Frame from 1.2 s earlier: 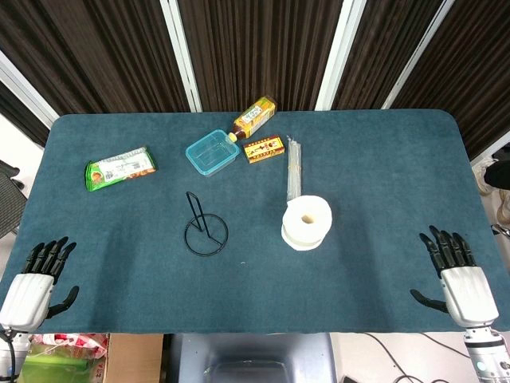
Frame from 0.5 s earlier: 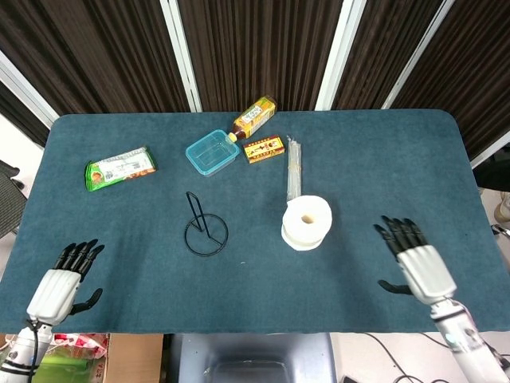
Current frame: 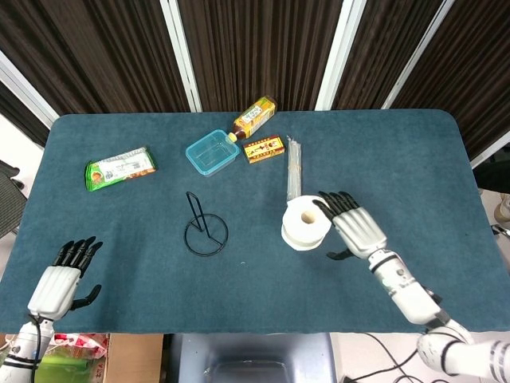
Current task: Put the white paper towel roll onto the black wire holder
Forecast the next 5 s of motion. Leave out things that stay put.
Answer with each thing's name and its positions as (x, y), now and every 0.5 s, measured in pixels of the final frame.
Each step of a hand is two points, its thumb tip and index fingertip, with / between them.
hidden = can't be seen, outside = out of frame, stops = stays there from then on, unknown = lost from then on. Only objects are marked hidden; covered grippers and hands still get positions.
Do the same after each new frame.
white paper towel roll: (307, 223) (307, 223) (307, 223) (307, 224) (285, 204) (233, 183) (188, 183) (187, 194) (191, 206) (200, 222) (200, 221)
left robot hand: (100, 286)/(102, 243) (101, 280)/(103, 237) (99, 281)/(100, 238) (97, 280)/(98, 237) (96, 280)/(97, 237) (88, 280)/(86, 237) (74, 280)/(69, 236) (73, 279)/(67, 235) (73, 279)/(68, 235) (74, 278)/(67, 234) (80, 280)/(77, 238)
right robot hand: (327, 255)/(312, 200) (305, 251)/(288, 200) (300, 244)/(285, 196) (302, 239)/(293, 202) (282, 220)/(275, 176) (231, 200)/(223, 147) (182, 200)/(173, 145) (179, 211)/(168, 154) (180, 223)/(167, 157) (236, 218)/(220, 150) (348, 255)/(345, 194)

